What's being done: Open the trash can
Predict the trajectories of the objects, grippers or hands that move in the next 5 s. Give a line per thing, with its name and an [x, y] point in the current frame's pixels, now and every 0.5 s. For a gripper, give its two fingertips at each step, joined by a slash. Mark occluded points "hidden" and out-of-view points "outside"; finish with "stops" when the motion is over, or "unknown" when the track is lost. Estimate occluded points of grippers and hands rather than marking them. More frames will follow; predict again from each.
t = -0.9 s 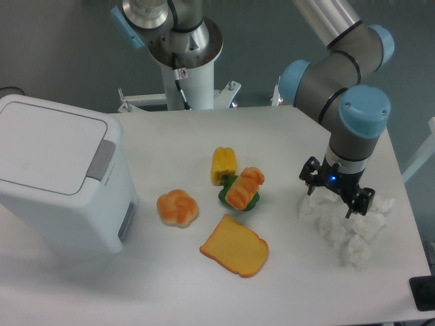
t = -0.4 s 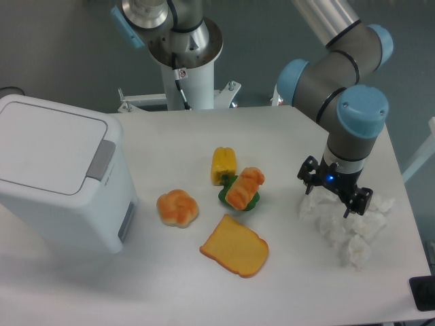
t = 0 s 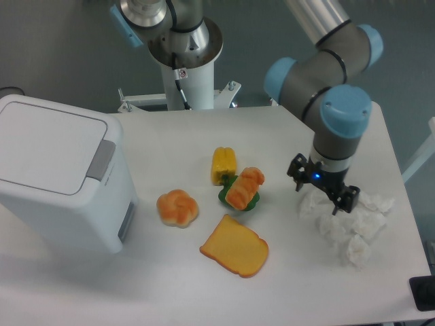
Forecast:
white trash can lid: [48, 146] [48, 146] [48, 146] [48, 146] [48, 146] [48, 146] [48, 146] [48, 146] [48, 146] [12, 116] [5, 118]
gripper: [338, 212]/[304, 190] [307, 200]/[272, 181] [262, 195]/[225, 176] [214, 197]/[171, 183] [175, 192]/[127, 177] [164, 186]/[114, 172] [159, 179]/[110, 165] stops

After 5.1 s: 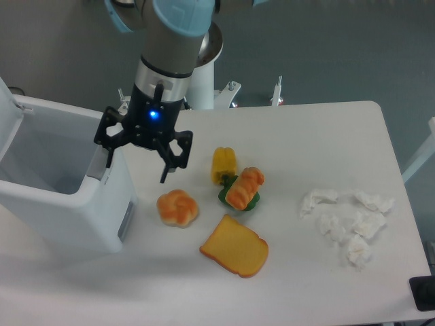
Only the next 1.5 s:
gripper: [160, 178]/[111, 164] [210, 180]/[160, 167] [280, 199]/[235, 185] [307, 211]/[269, 192]

